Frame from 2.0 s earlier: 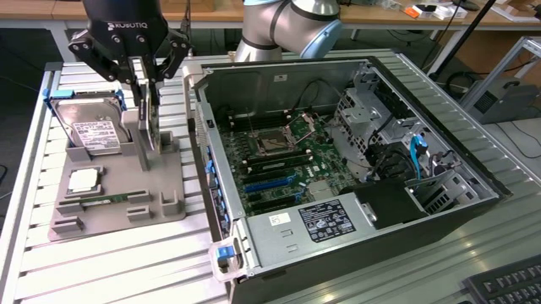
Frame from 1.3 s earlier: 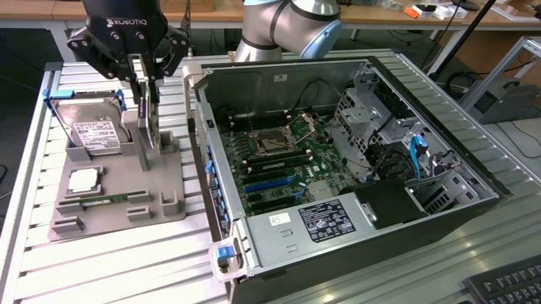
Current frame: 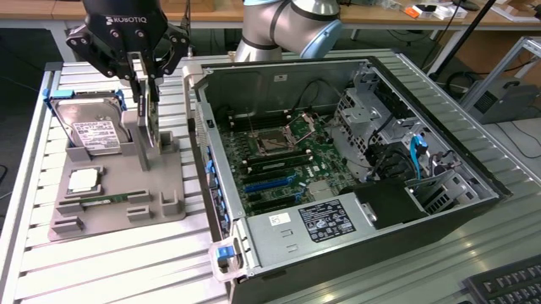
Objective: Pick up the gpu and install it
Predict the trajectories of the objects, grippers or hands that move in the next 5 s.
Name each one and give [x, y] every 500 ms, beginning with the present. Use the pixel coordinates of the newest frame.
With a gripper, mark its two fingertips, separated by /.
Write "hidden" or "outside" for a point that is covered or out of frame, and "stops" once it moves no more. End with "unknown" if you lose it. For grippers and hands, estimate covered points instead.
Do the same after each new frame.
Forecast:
graphics card with metal bracket: [147, 109] [147, 108] [147, 108] [146, 107] [146, 106] [146, 106] [146, 105] [145, 103] [145, 100] [144, 97] [144, 96]
black Robotiq gripper: [137, 103]/[156, 101] [136, 102]/[156, 101] [136, 102]/[156, 100] [136, 101]/[156, 100] [136, 101]/[155, 99] [136, 100]/[155, 99] [135, 100]/[155, 98] [135, 98]/[155, 96] [134, 95]/[154, 94] stops

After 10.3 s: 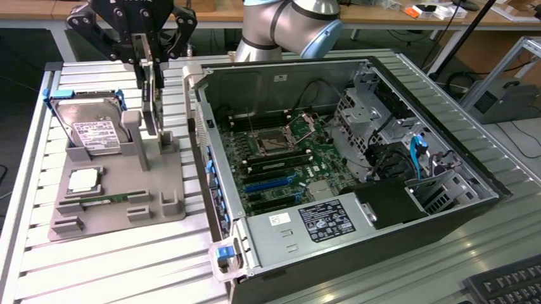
graphics card with metal bracket: [150, 94] [151, 94] [151, 94] [152, 94] [154, 94] [155, 94] [156, 94] [157, 94] [161, 94] stops
black Robotiq gripper: [140, 89]/[161, 88] [141, 89]/[161, 88] [141, 89]/[161, 88] [142, 89]/[162, 88] [143, 89]/[163, 88] [144, 89]/[164, 88] [145, 89]/[165, 88] [146, 89]/[166, 88] [150, 88]/[170, 87] stops

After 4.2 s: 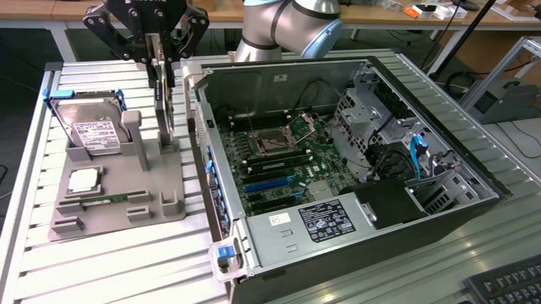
black Robotiq gripper: [152, 88]/[172, 87] [153, 88]/[173, 87] [154, 88]/[174, 87] [156, 88]/[175, 87] [157, 88]/[176, 87] [158, 88]/[177, 87] [159, 88]/[179, 87] stops

